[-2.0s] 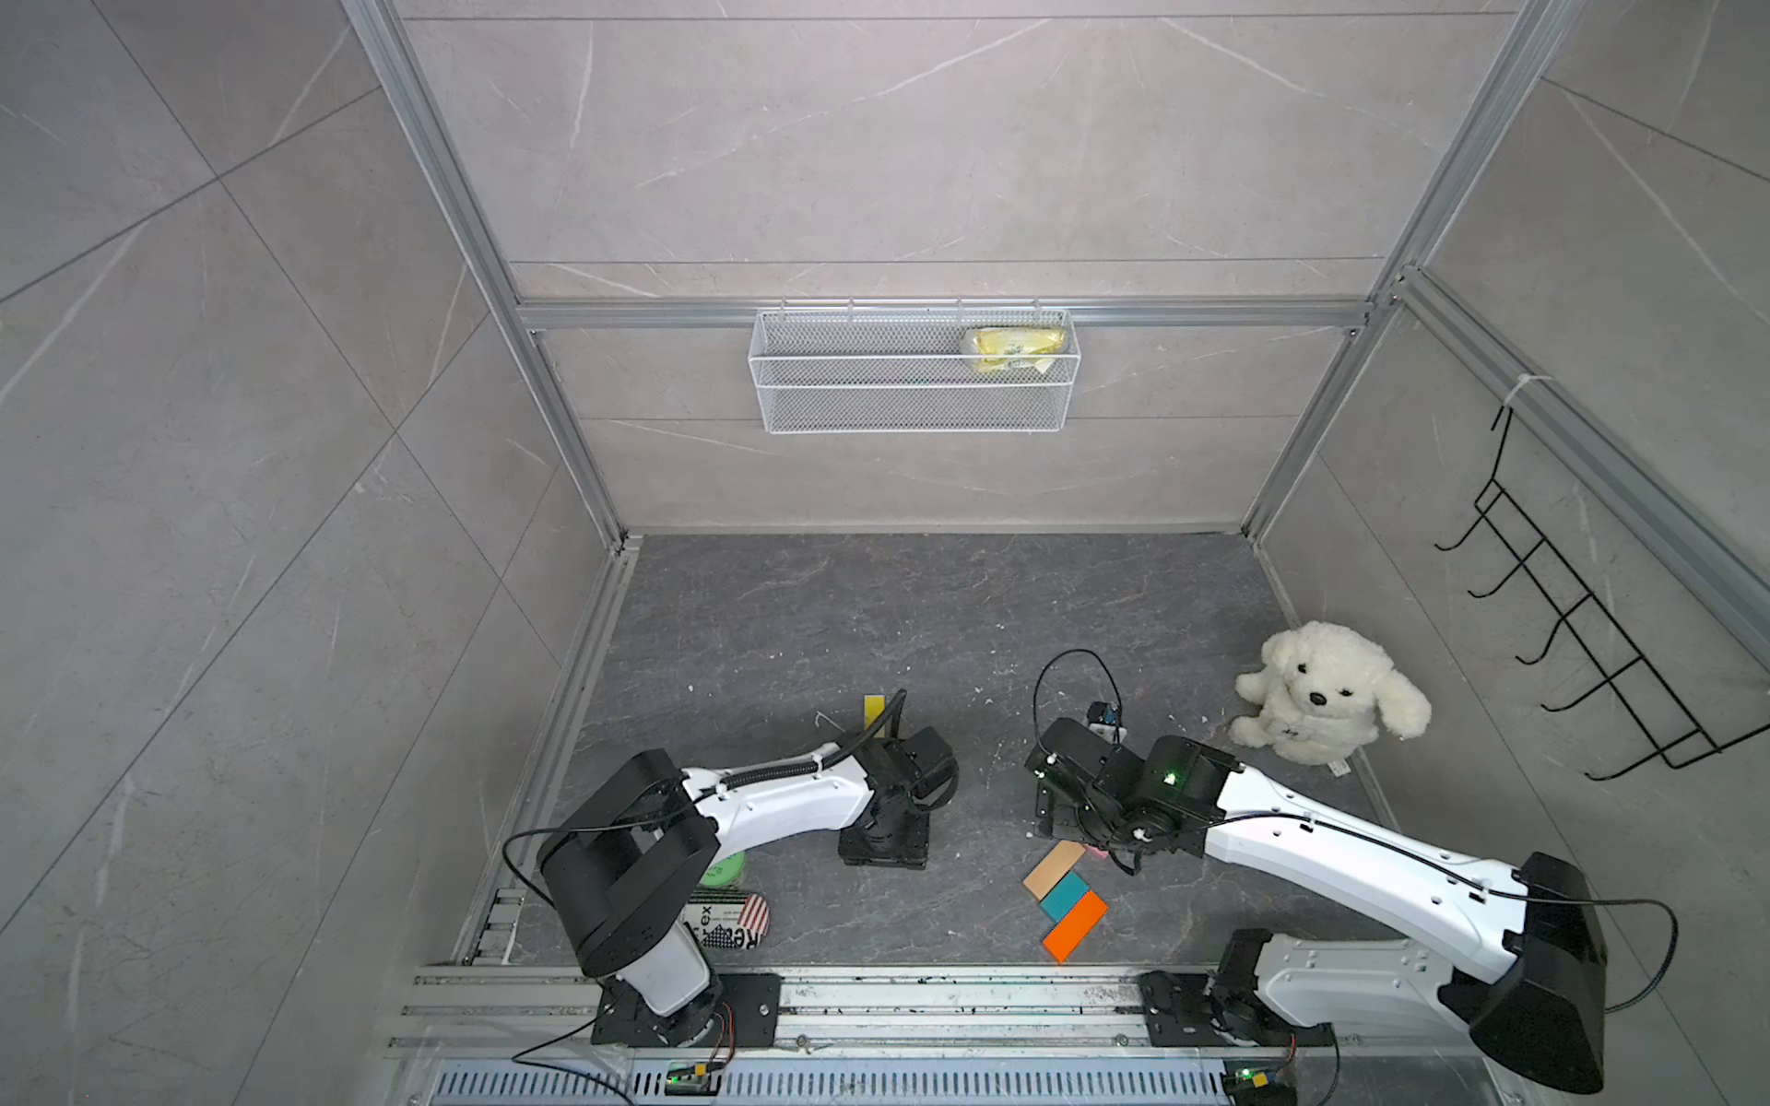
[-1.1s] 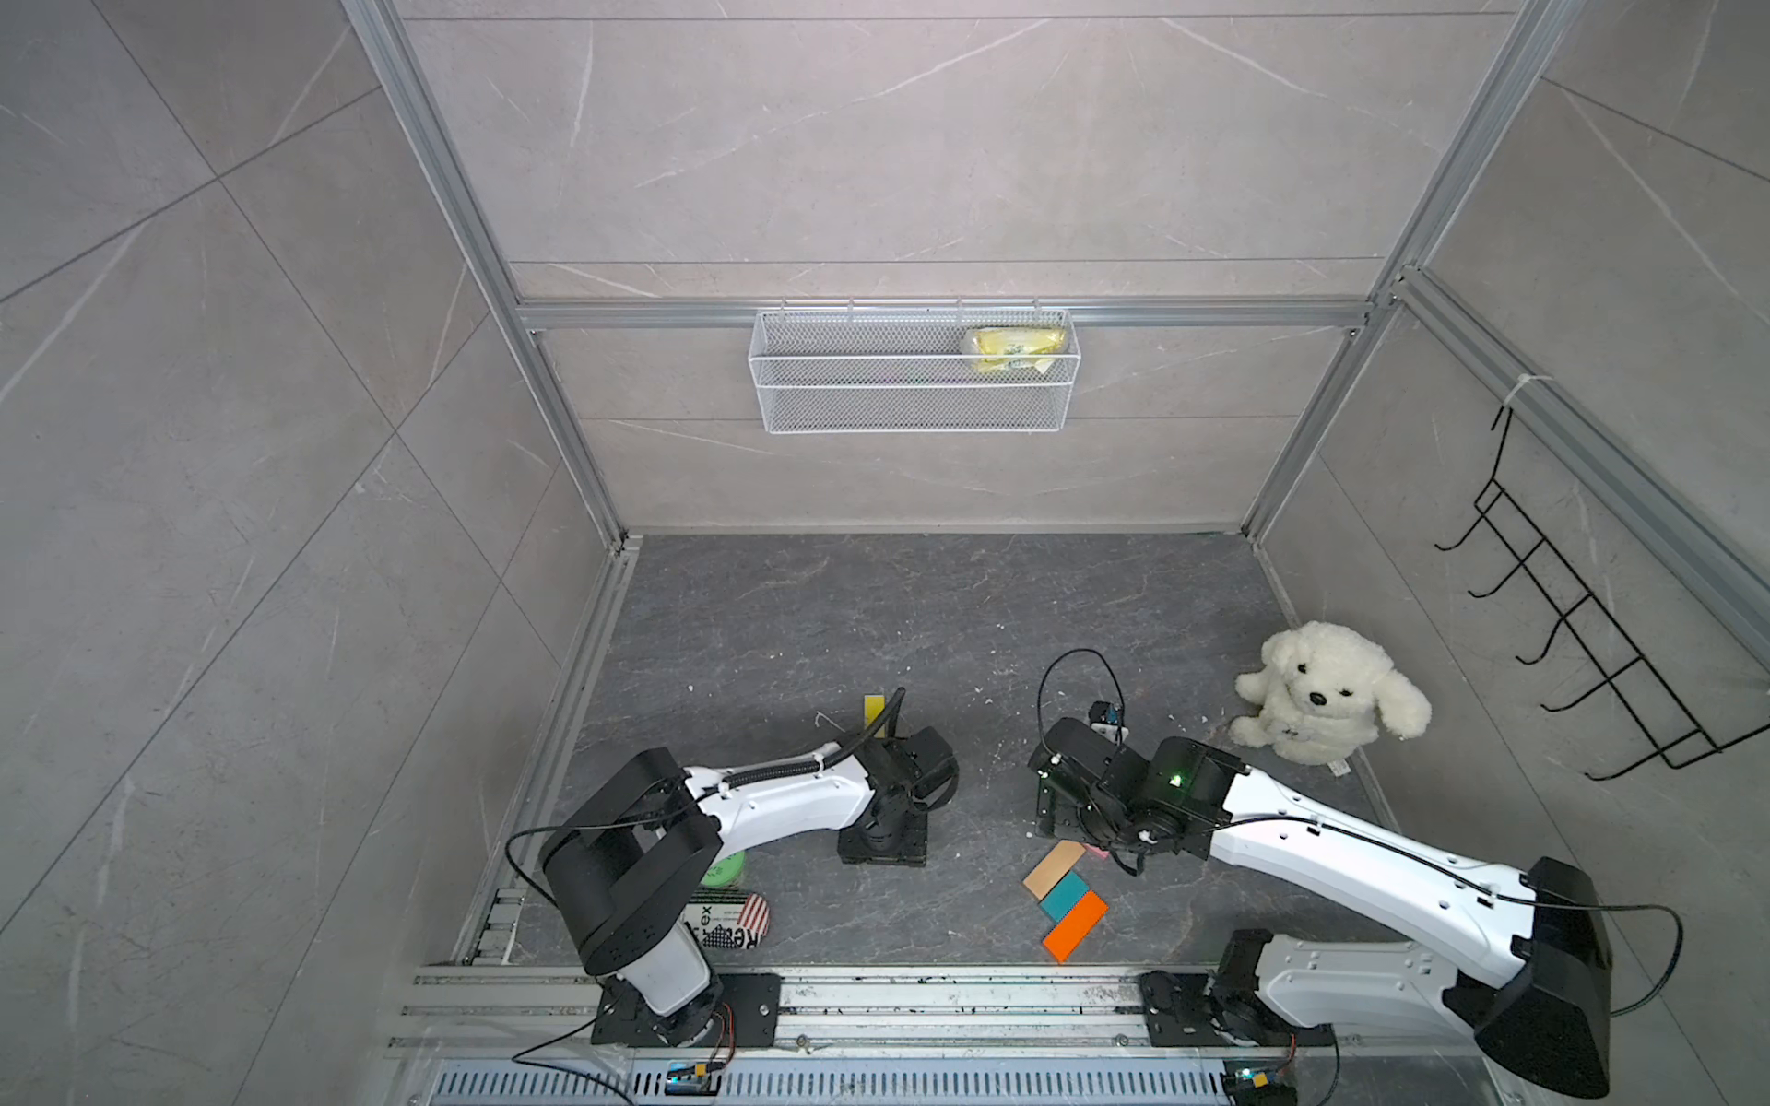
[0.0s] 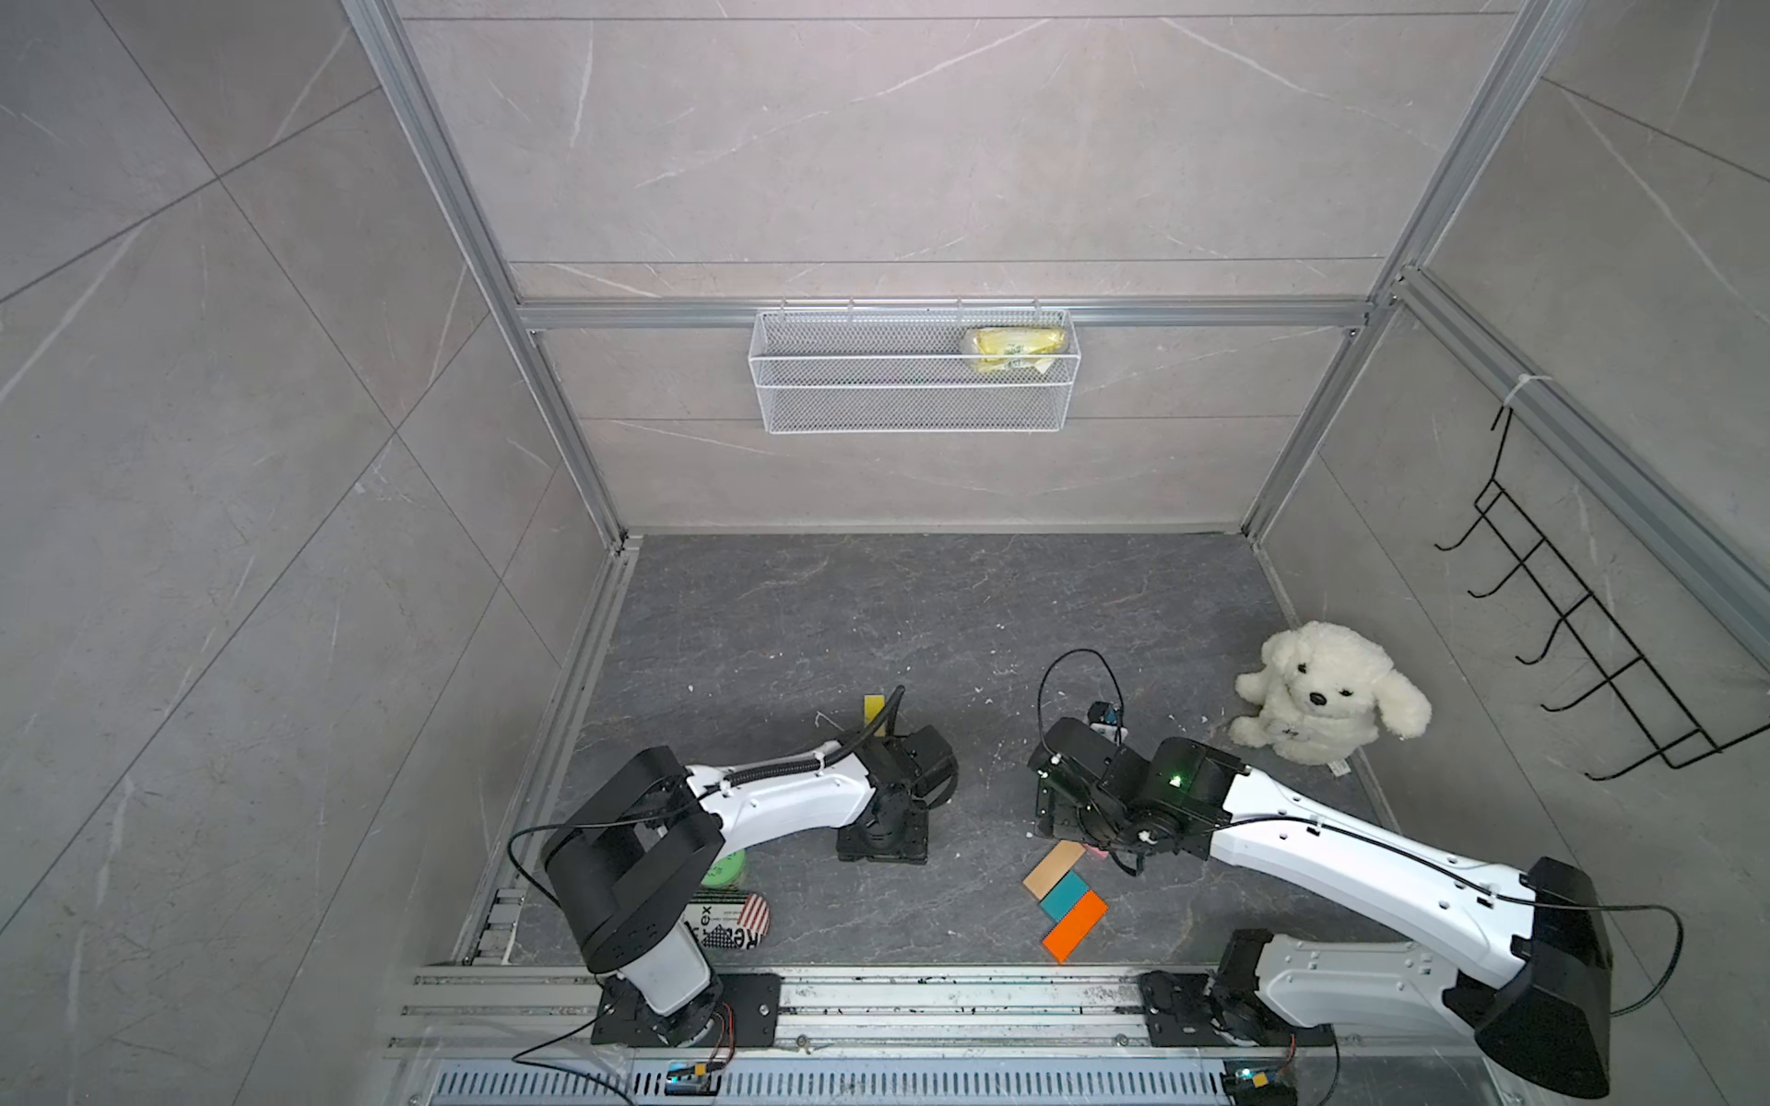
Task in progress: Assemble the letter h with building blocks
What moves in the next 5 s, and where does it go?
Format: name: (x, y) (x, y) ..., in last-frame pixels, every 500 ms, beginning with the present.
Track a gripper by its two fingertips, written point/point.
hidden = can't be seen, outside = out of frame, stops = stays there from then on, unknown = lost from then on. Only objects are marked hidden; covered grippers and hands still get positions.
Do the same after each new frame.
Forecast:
tan wooden block: (1054, 868) (1054, 868) (1051, 871) (1026, 856) (963, 839) (944, 834) (947, 829) (948, 822) (946, 810) stops
robot's left gripper: (866, 851)/(911, 853) (832, 730)/(880, 722) (778, 708)/(824, 695) (777, 721)/(823, 708) (775, 736)/(819, 723) (770, 747)/(814, 734) stops
robot's right gripper: (1043, 809)/(1108, 820) (1035, 820)/(1095, 831) (1031, 865)/(1080, 879) (1017, 851)/(1030, 852) (941, 833)/(960, 833) (928, 844)/(975, 840) (931, 825)/(957, 823) (940, 842)/(977, 837) (937, 826)/(957, 825) stops

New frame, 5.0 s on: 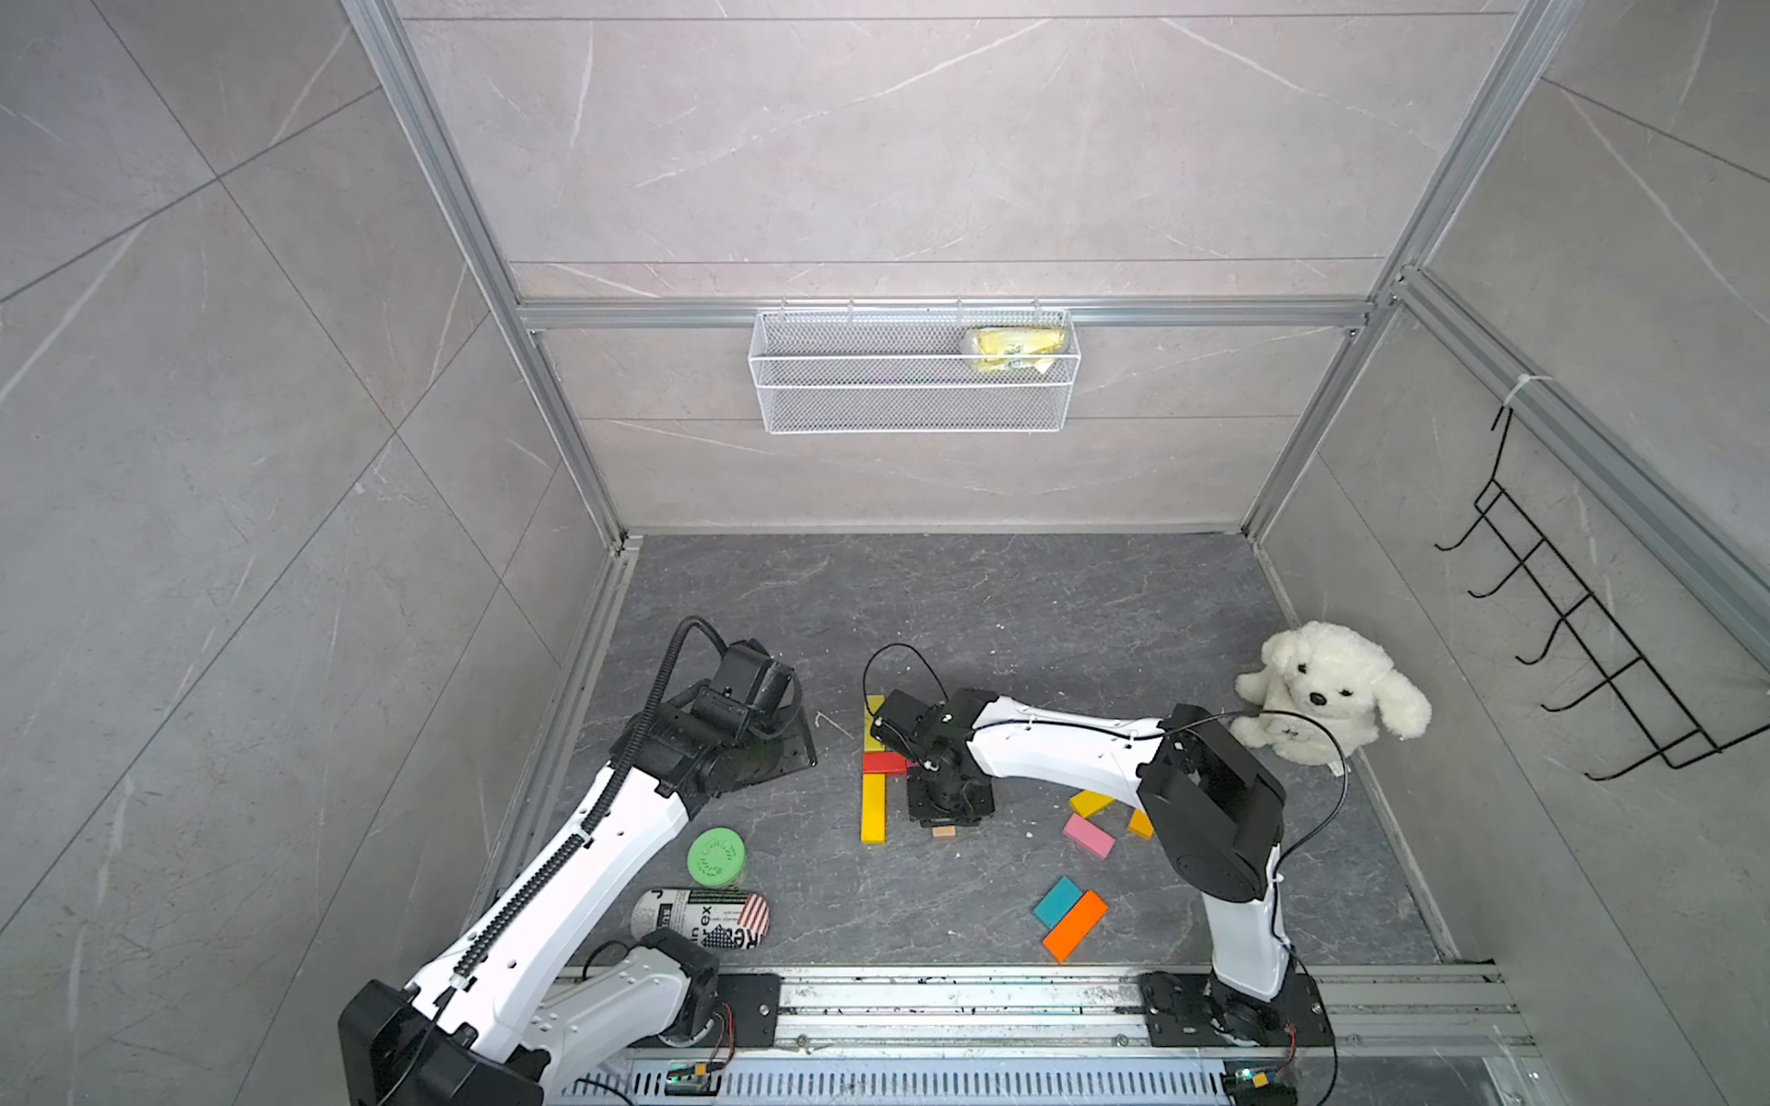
yellow block: (1098, 796) (1098, 796) (1098, 796) (1098, 796) (1091, 789) (1056, 765) (1007, 741) stops
robot's right gripper: (933, 821)/(953, 820) (932, 820)/(954, 819) (928, 805)/(974, 805) (1070, 780)/(1121, 794) (1072, 786)/(1112, 805) (1041, 770)/(1060, 774) (990, 756)/(1009, 754) (994, 757)/(1012, 755) (979, 756)/(1022, 754) (1044, 783)/(1099, 791) (1055, 822)/(1119, 848)

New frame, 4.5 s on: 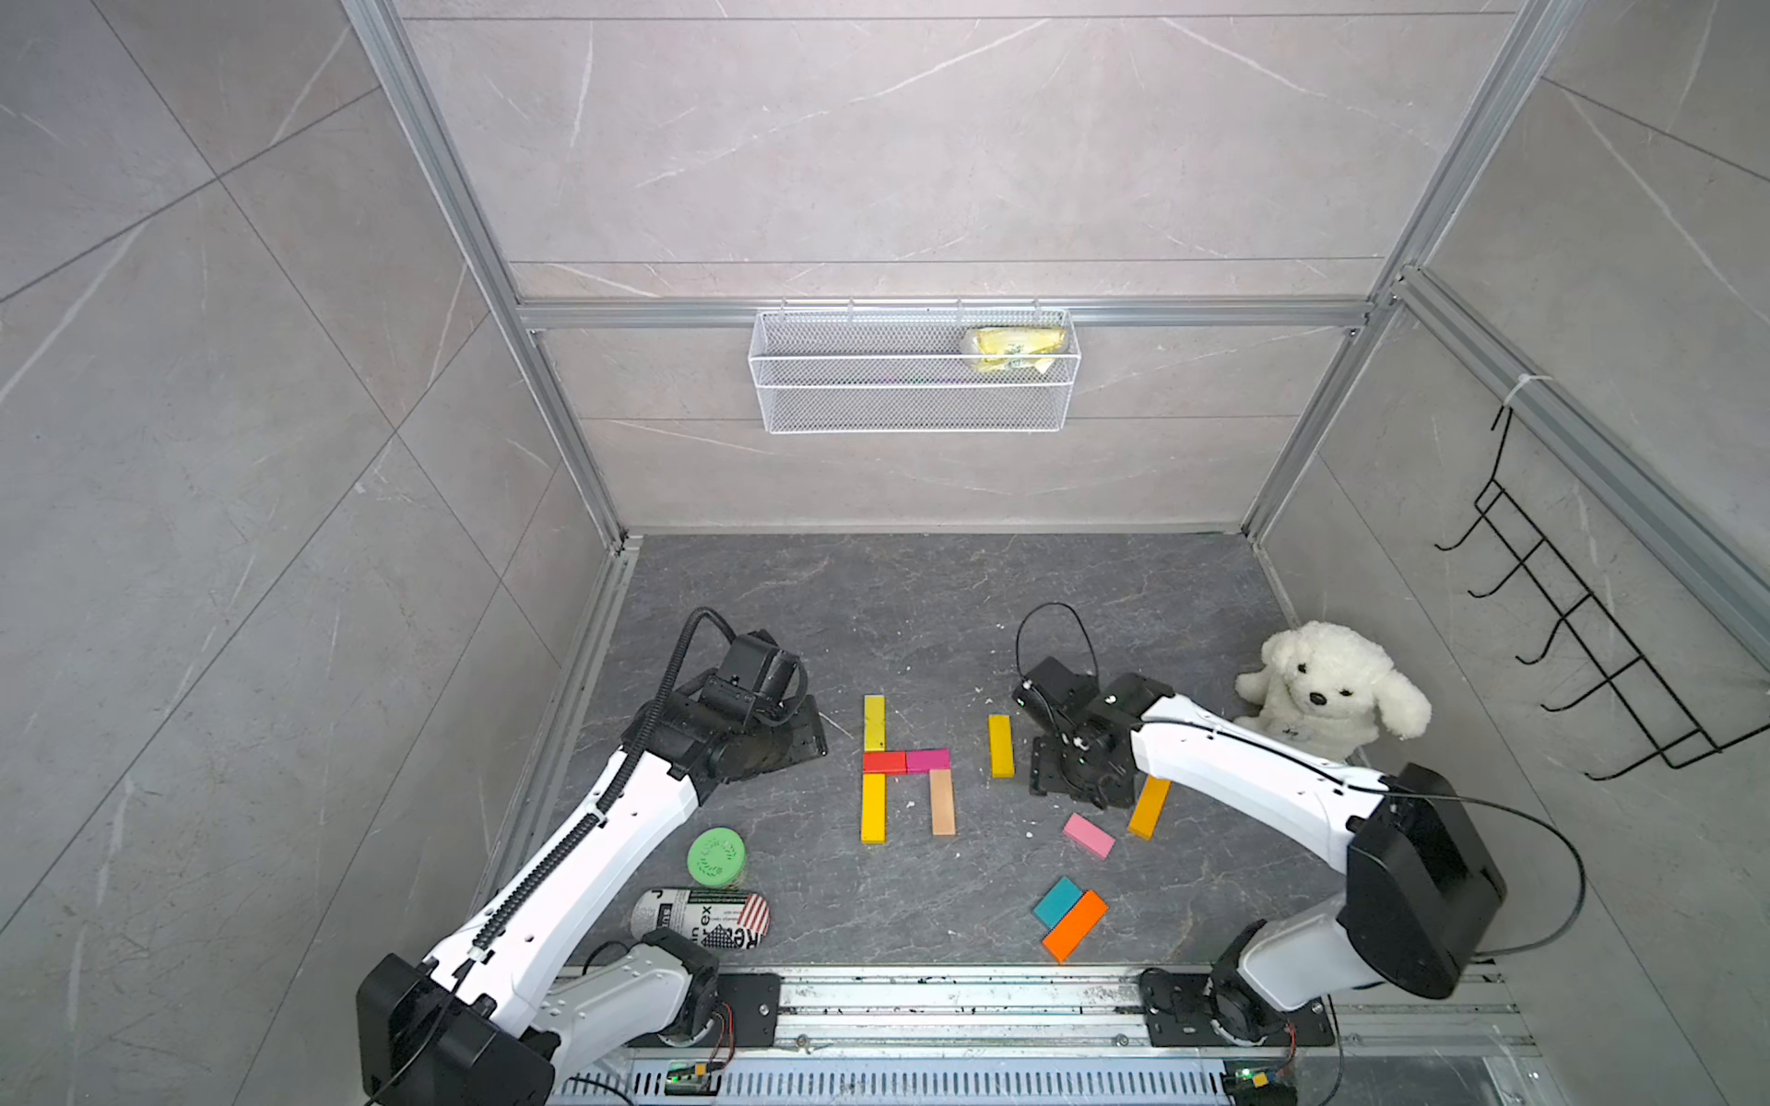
light pink block: (1090, 835) hidden hidden hidden hidden hidden hidden hidden hidden hidden (1015, 785)
robot's right gripper: (1043, 783)/(1099, 790) (1055, 822)/(1119, 848) (1061, 830)/(1105, 850) (1018, 806)/(1061, 807) (993, 806)/(1042, 804) (995, 802)/(1037, 799) stops

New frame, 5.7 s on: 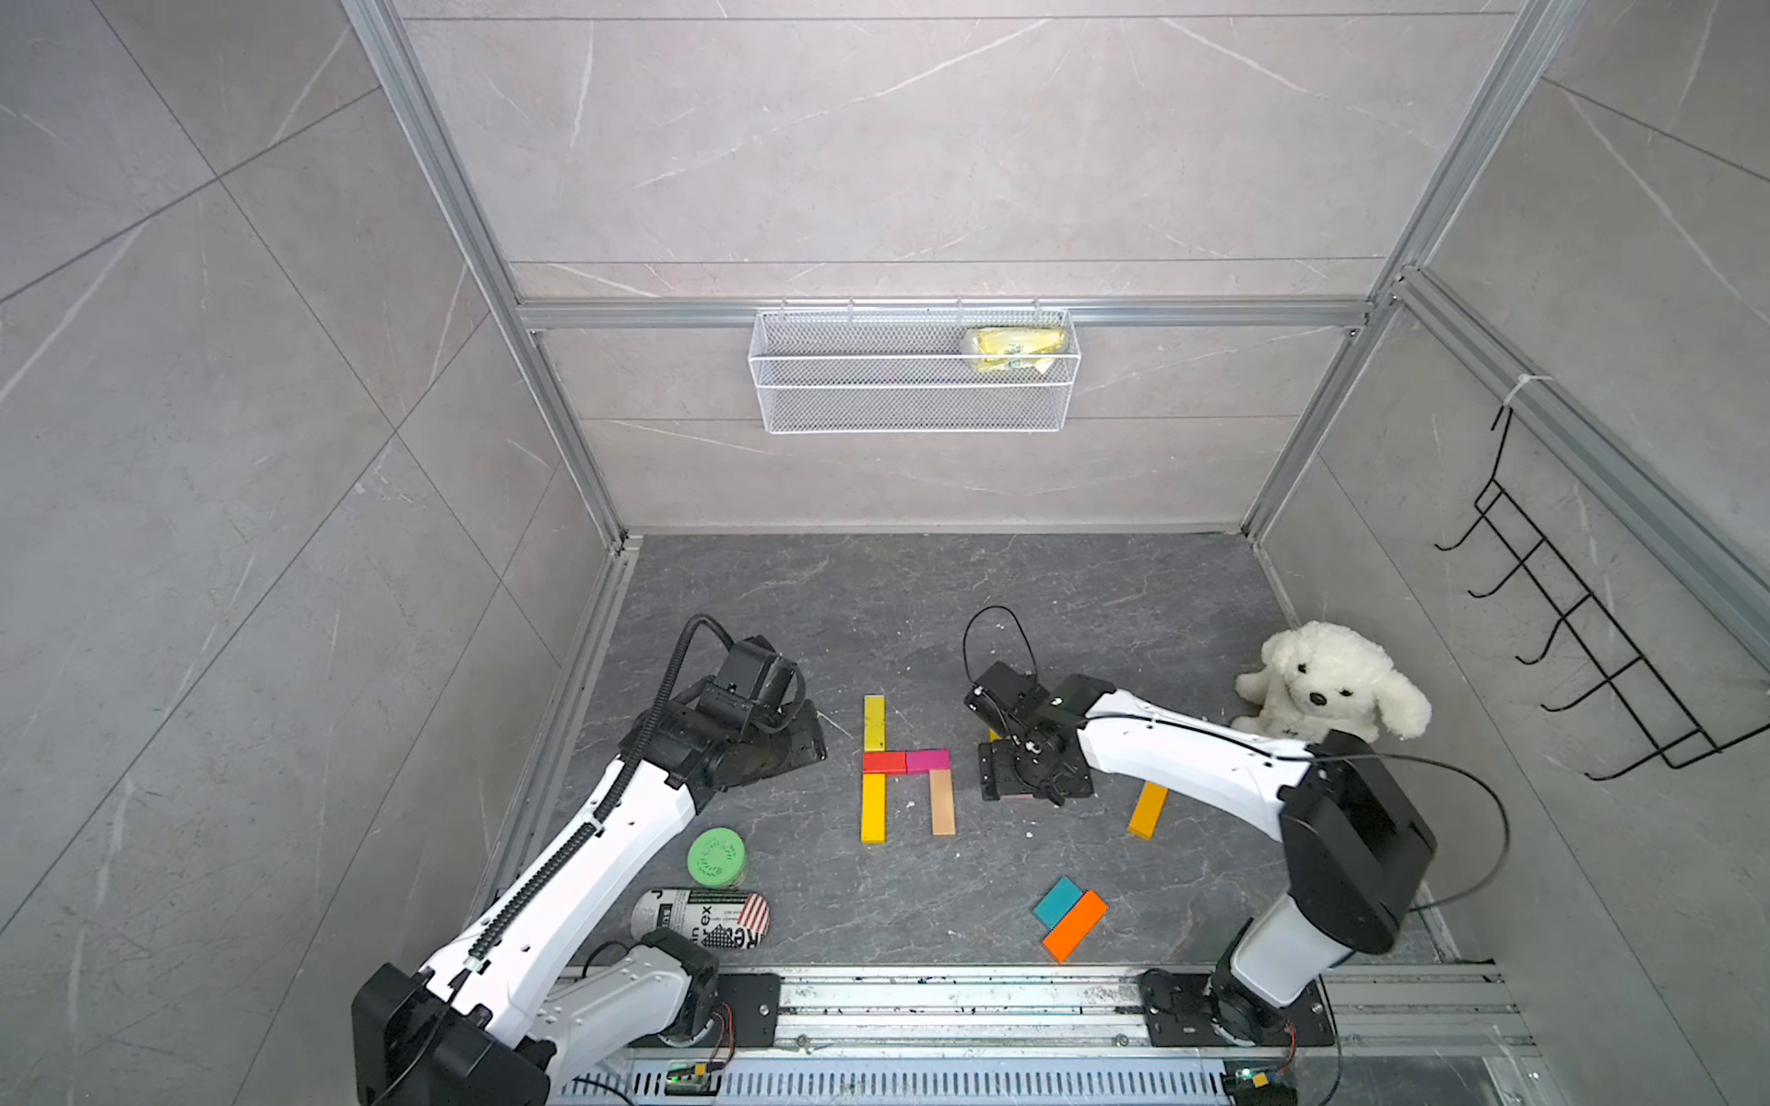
teal block: (1057, 901) (1057, 901) hidden hidden hidden hidden hidden hidden (1079, 794) stops
robot's right gripper: (994, 785)/(1057, 783) (1033, 875)/(1099, 869) (1010, 910)/(1069, 897) (1021, 926)/(1067, 910) (1025, 830)/(1069, 826) (1052, 784)/(1093, 788) (1051, 784)/(1092, 788) (1052, 787)/(1093, 790) (1047, 796)/(1103, 800) (1049, 771)/(1108, 784) (1047, 772)/(1103, 791)

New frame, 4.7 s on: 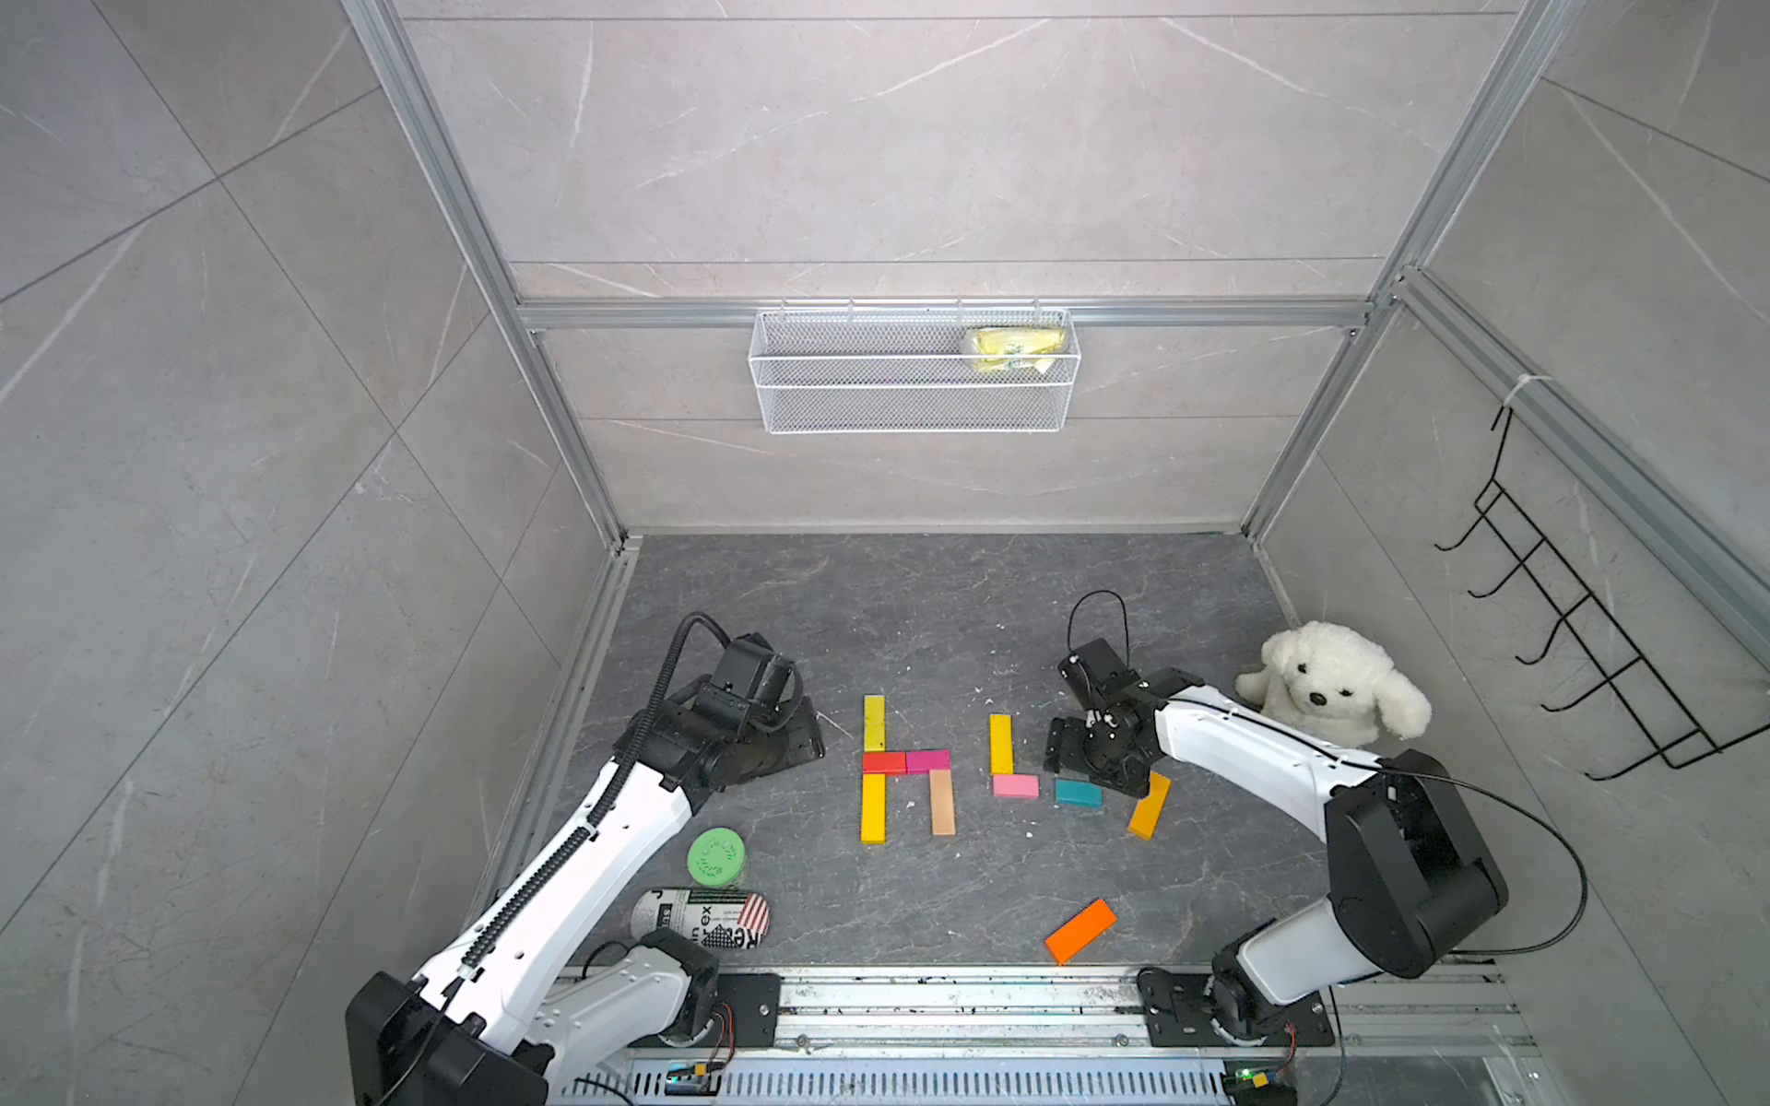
amber block: (1148, 805) (1148, 805) (1148, 805) (1148, 805) (1148, 805) (1148, 805) (1148, 805) (1148, 805) (1133, 808) (1089, 819) (1037, 847)
robot's right gripper: (1051, 765)/(1108, 782) (1043, 771)/(1098, 790) (1038, 773)/(1092, 792) (1033, 765)/(1086, 784) (1031, 768)/(1084, 787) (1028, 769)/(1081, 789) (1026, 769)/(1080, 789) (1051, 755)/(1109, 773) (1124, 793)/(1176, 812) (1145, 803)/(1165, 809) (1019, 856)/(1040, 855)

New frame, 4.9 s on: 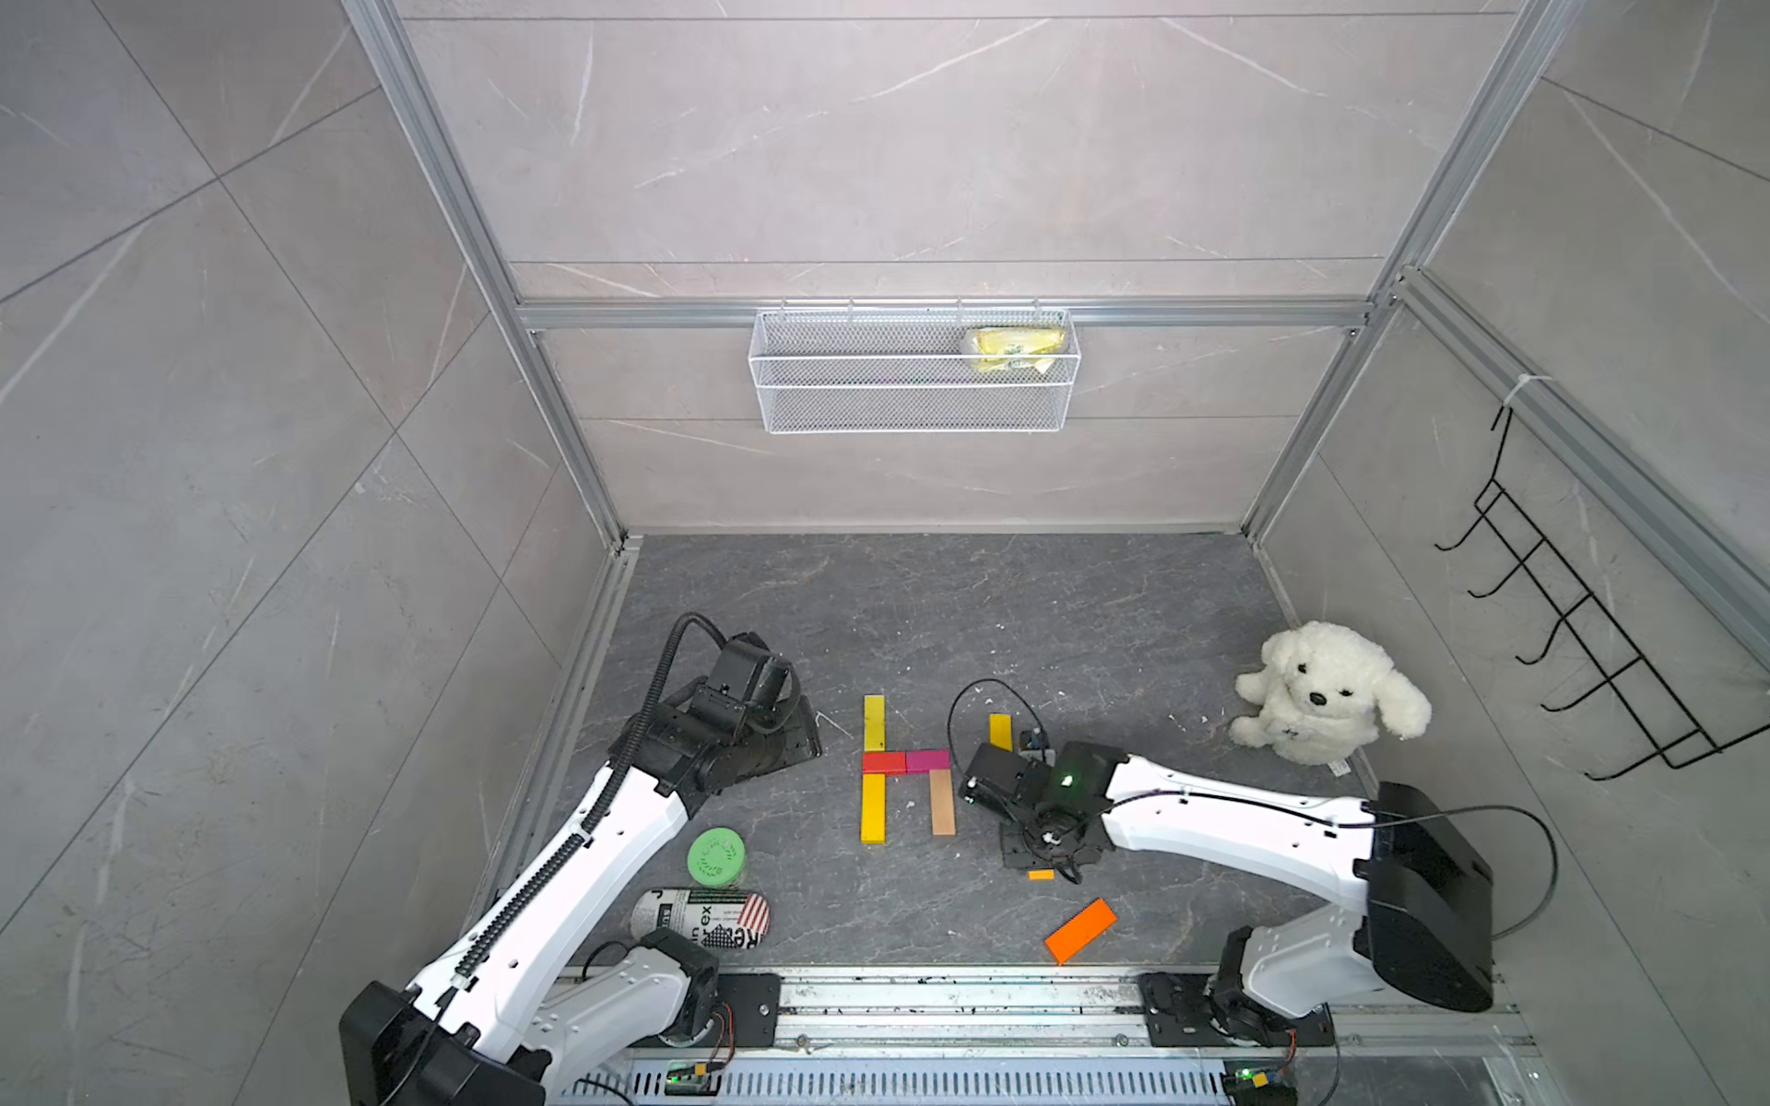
amber block: (1040, 846) (1019, 856) (1003, 862) (1001, 852) (1003, 841) stops
robot's right gripper: (1027, 846)/(1049, 845) (990, 864)/(1018, 864) (986, 861)/(1016, 861) (991, 845)/(1012, 844) (995, 842)/(1016, 842) (994, 835)/(1015, 836) (988, 835)/(1018, 835) (987, 834)/(1020, 834) (1016, 799)/(1078, 805) (1087, 874)/(1154, 898) (1068, 912)/(1110, 933)

